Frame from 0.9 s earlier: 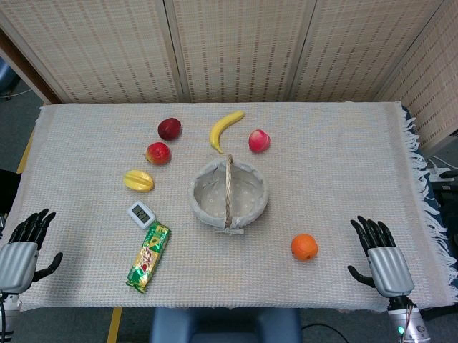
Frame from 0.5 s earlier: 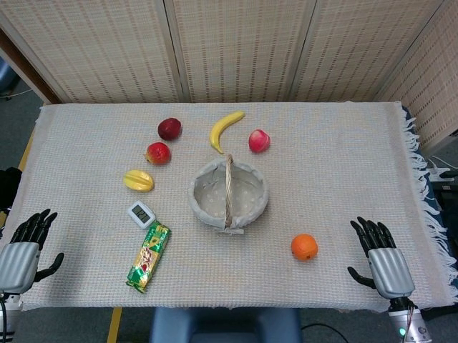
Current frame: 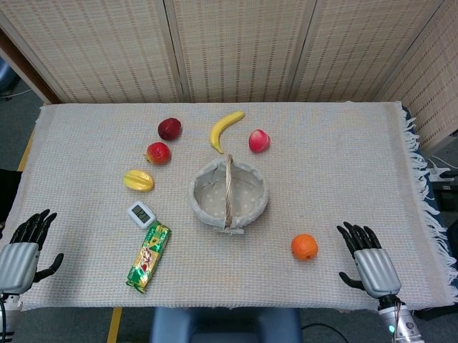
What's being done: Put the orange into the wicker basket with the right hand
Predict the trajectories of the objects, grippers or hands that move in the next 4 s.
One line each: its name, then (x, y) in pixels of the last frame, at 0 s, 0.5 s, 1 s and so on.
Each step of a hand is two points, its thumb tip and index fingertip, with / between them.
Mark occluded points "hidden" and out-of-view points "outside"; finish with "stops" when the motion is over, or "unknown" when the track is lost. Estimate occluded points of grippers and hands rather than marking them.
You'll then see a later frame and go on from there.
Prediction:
orange: (304, 247) (304, 247) (305, 249) (306, 248) (290, 194) (253, 189) (247, 192) (244, 194) (245, 197)
right robot hand: (340, 273)/(338, 227) (312, 268)/(308, 224) (297, 263)/(294, 234) (295, 257)/(293, 238) (279, 204)/(280, 183) (242, 198)/(243, 178) (241, 205)/(239, 176) (259, 213)/(258, 167) (308, 237)/(304, 189)

